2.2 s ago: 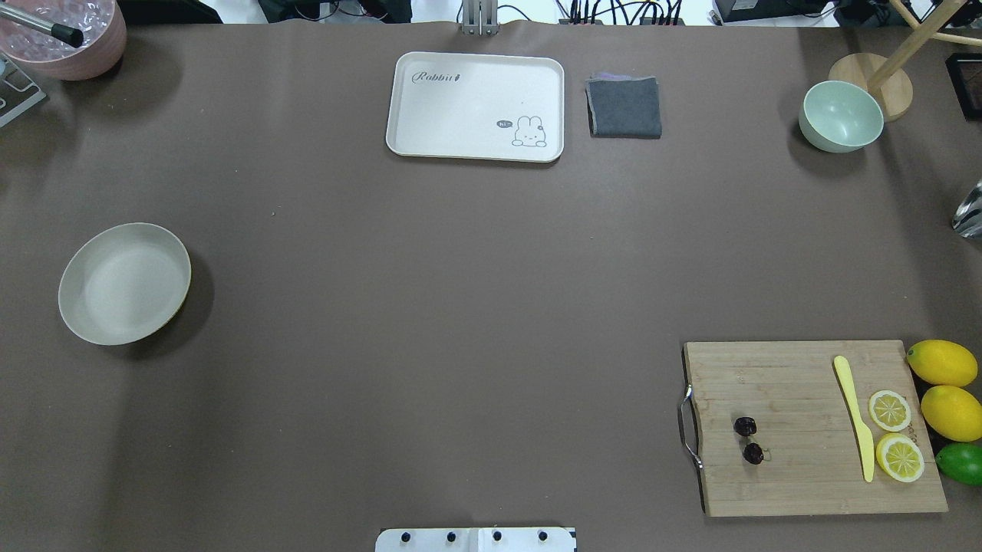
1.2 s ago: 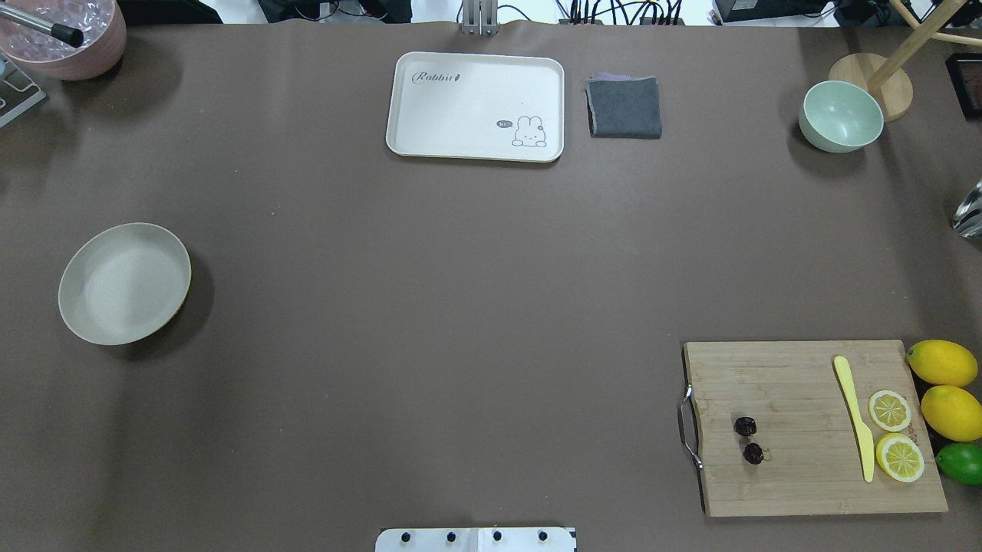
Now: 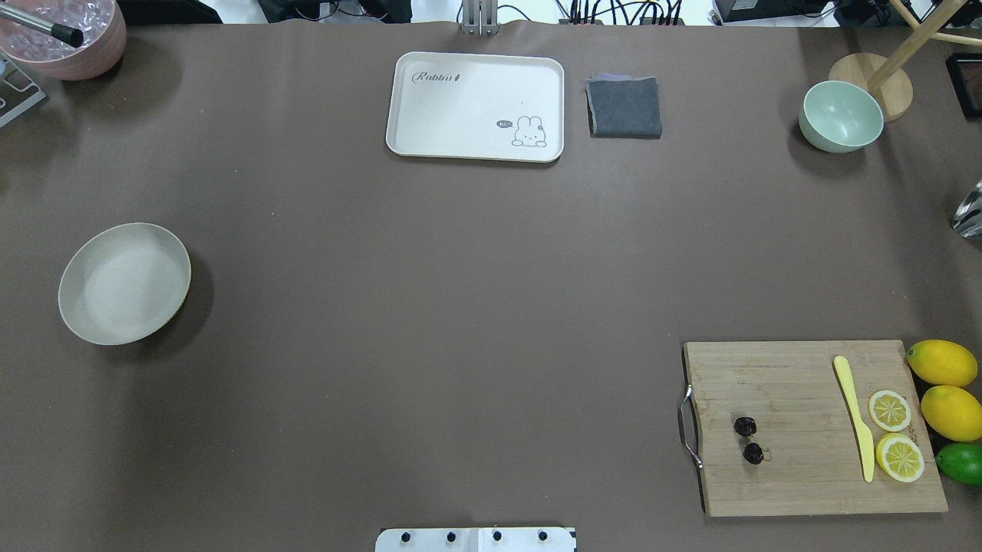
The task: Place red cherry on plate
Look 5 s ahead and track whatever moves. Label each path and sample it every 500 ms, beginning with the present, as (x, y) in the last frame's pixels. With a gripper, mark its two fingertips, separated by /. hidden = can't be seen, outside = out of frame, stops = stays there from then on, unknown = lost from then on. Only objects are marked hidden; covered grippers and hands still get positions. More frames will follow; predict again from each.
round cream plate: (124, 284) (124, 284) (124, 284) (124, 284) (127, 275) (137, 241) (148, 206) (241, 217) (380, 255) (483, 295) (489, 311)
left gripper: outside (35, 238)/(37, 241) (68, 253)/(69, 257) (93, 267)/(93, 271) (96, 264)/(94, 267) (97, 227)/(95, 231) (99, 190)/(96, 194) (190, 198)/(186, 205) (330, 233)/(325, 243) (437, 271)/(431, 282) (445, 289)/(439, 299)

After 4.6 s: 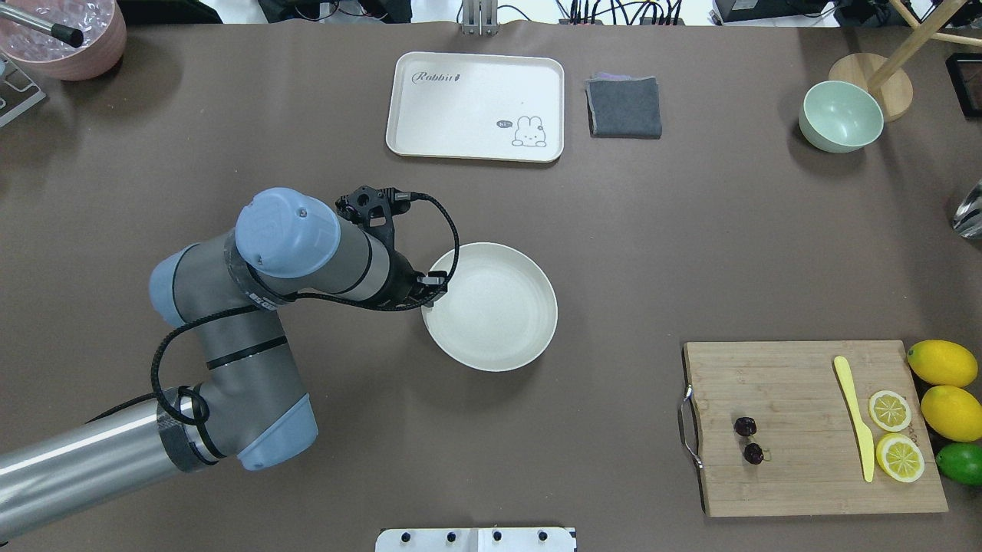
left gripper: (447, 282)/(440, 293) (444, 291)/(439, 301) (439, 284)/(437, 296) (346, 235)/(349, 251) (49, 220)/(50, 225) outside outside outside outside outside outside
right gripper: outside outside outside outside outside outside outside outside outside (921, 226)/(932, 215) (815, 284)/(826, 279)

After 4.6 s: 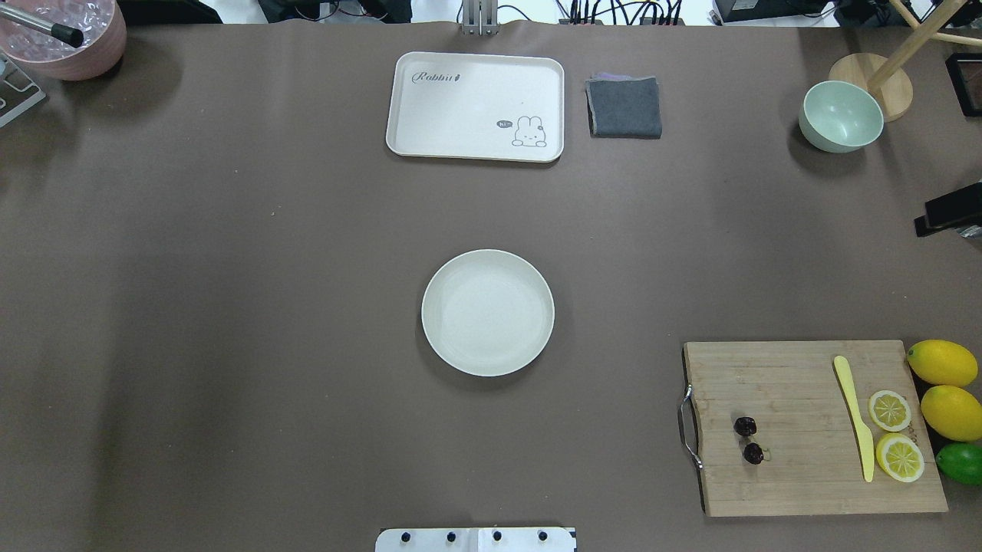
dark red cherry pair: (750, 440) (750, 440) (750, 440) (750, 440) (750, 440) (752, 441) (754, 441) (755, 442) (758, 437) (760, 385) (679, 298)
right gripper: (916, 227)/(927, 216) (781, 304)/(791, 300) (707, 398)/(730, 396) (713, 418)/(738, 419) (721, 436)/(748, 441) (731, 443)/(752, 446) (742, 450)/(755, 451) (748, 454)/(756, 454) (750, 446)/(758, 446) (752, 380)/(761, 380) (675, 290)/(685, 290)

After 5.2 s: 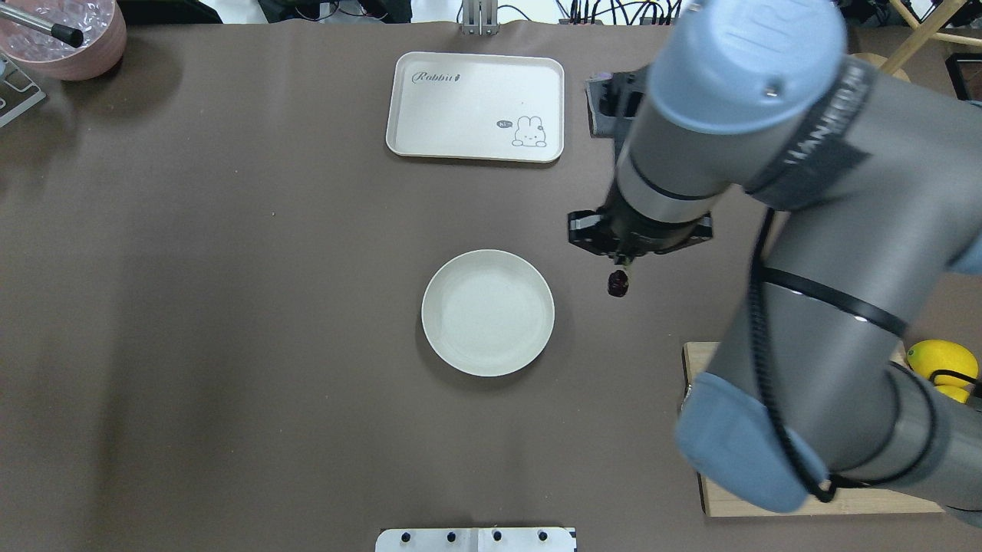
dark red cherry pair: (618, 265) (529, 296) (502, 314) hidden (469, 313) (473, 315) hidden hidden (483, 311) stops
right gripper: (615, 259)/(626, 259) (525, 291)/(537, 291) (493, 311)/(504, 311) (485, 311)/(496, 311) (470, 310)/(481, 310) (468, 312)/(479, 312) (453, 309)/(491, 309) (478, 284)/(542, 283) (585, 225)/(661, 219) (800, 164)/(873, 145) (896, 156)/(950, 134)

